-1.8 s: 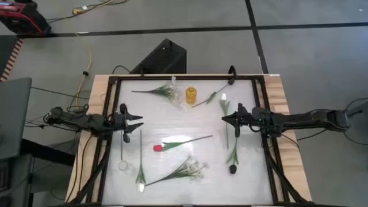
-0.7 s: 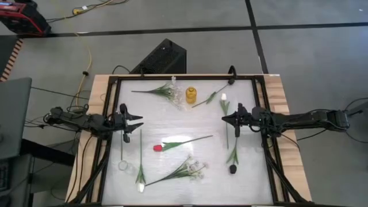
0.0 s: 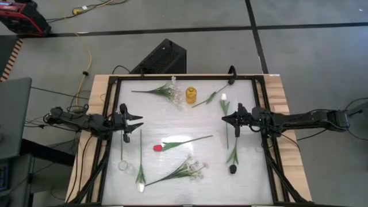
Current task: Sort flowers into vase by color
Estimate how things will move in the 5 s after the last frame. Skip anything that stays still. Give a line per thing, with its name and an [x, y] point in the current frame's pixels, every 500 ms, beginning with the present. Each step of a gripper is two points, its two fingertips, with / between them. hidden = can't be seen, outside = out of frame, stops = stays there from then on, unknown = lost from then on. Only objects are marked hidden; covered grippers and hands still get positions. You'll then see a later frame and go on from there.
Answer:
black tulip: [235, 147] [235, 147] [235, 147] [235, 147] [235, 147] [235, 147] [235, 147] [235, 147] [236, 148] [232, 141] [213, 102]
robot's left gripper: [143, 118]/[143, 123] [143, 118]/[143, 123] [143, 118]/[143, 122] [143, 118]/[143, 122] [143, 122]/[143, 126] [148, 123]/[148, 128] stops
robot's right gripper: [222, 119]/[222, 118] [222, 119]/[222, 118] [221, 116]/[221, 115] [223, 132]/[223, 130] [227, 140]/[227, 139] [241, 137]/[240, 136] [240, 138]/[239, 137] [240, 142]/[234, 138] [239, 145]/[236, 144] [231, 153]/[231, 153] [195, 112]/[195, 112]

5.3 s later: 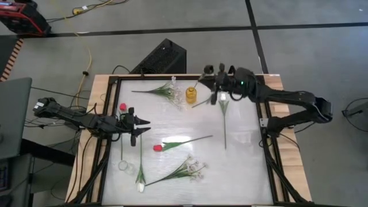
black tulip: [213, 94] [213, 94] [213, 94] [213, 94] [213, 94] [213, 94] [213, 94] [215, 95] [219, 97] [225, 74] [203, 93]
robot's left gripper: [150, 123]/[151, 128] [150, 123]/[150, 128] [149, 124]/[150, 128] [149, 124]/[150, 128] [149, 124]/[150, 128] [150, 126]/[151, 130] [154, 132]/[154, 137] stops
robot's right gripper: [198, 81]/[198, 81] [193, 77]/[193, 77] [194, 80]/[195, 78] [201, 87]/[205, 81] [214, 92]/[219, 87] [219, 84]/[226, 85] [218, 87]/[224, 89] [219, 88]/[223, 91] [222, 86]/[222, 87] [227, 65]/[228, 65] [202, 95]/[203, 94]

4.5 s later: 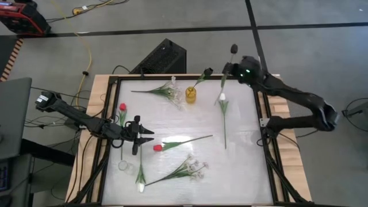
black tulip: [225, 74] [203, 93] [185, 104] [180, 86] [177, 71] [177, 69] [178, 71] [181, 78] [184, 86] stops
robot's right gripper: [227, 65]/[228, 65] [202, 95]/[203, 94] [176, 95]/[176, 94] [172, 76]/[172, 76] [174, 70]/[174, 69] [175, 67]/[175, 67] [176, 69]/[178, 67] [181, 75]/[185, 71] [187, 96]/[190, 90] [190, 123]/[192, 116] [179, 145]/[180, 139]

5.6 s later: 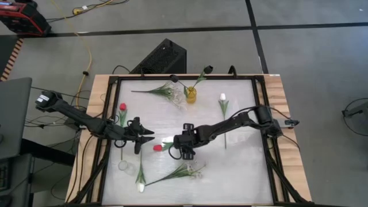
red tulip: [180, 143] [180, 143] [178, 146] [181, 127] [193, 91] [198, 75] [198, 72] [193, 72] [190, 76] [186, 82] [185, 82]
robot's left gripper: [154, 133]/[155, 138] [155, 135]/[156, 139] [156, 135]/[157, 139] [156, 135]/[156, 139] [156, 135]/[157, 139] [156, 135]/[157, 139] [156, 134]/[157, 138] [156, 134]/[157, 139] [156, 134]/[157, 139] [156, 135]/[157, 139] [153, 144]/[153, 148]
robot's right gripper: [182, 147]/[183, 139] [184, 144]/[184, 141] [184, 146]/[184, 146] [183, 131]/[183, 131] [190, 93]/[190, 92] [196, 76]/[196, 76] [196, 73]/[196, 73] [191, 75]/[191, 75] [189, 80]/[191, 78] [193, 91]/[197, 85] [191, 116]/[192, 109]

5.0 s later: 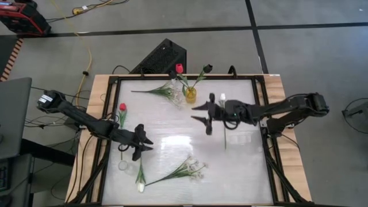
red tulip: [122, 129] [122, 129] [122, 129] [121, 129] [124, 129] [128, 128] [132, 128] [138, 127] stops
robot's left gripper: [153, 144]/[153, 148] [136, 124]/[138, 128] [123, 120]/[126, 122] [121, 121]/[124, 124] [121, 122]/[124, 124] [123, 125]/[126, 127] [131, 122]/[132, 123] [147, 119]/[147, 119] [142, 120]/[145, 123] [139, 124]/[144, 127] [139, 124]/[144, 128]
robot's right gripper: [191, 116]/[192, 109] [191, 128]/[192, 120] [192, 129]/[192, 121] [192, 129]/[192, 121] stops

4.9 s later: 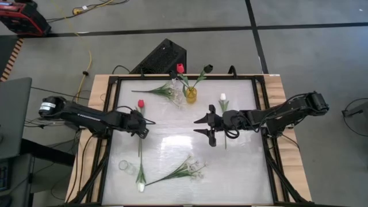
red tulip: [140, 126] [140, 126] [150, 112] [157, 129] [161, 133] [165, 133] [178, 123] [192, 110] [207, 97] [206, 89] [203, 86]
robot's left gripper: [138, 124]/[143, 128] [142, 125]/[144, 126] [151, 113]/[151, 113] [156, 134]/[156, 134] [161, 137]/[161, 137] [162, 137]/[162, 137] [163, 134]/[163, 134] [163, 132]/[163, 134] [161, 129]/[161, 131] stops
robot's right gripper: [194, 130]/[194, 123] [194, 131]/[195, 124] [194, 131]/[195, 124] [186, 141]/[186, 134] [165, 144]/[165, 136] [159, 144]/[159, 135] [159, 137]/[159, 134] [171, 132]/[171, 131] [198, 97]/[198, 97] [200, 85]/[200, 84] [199, 85]/[199, 85]

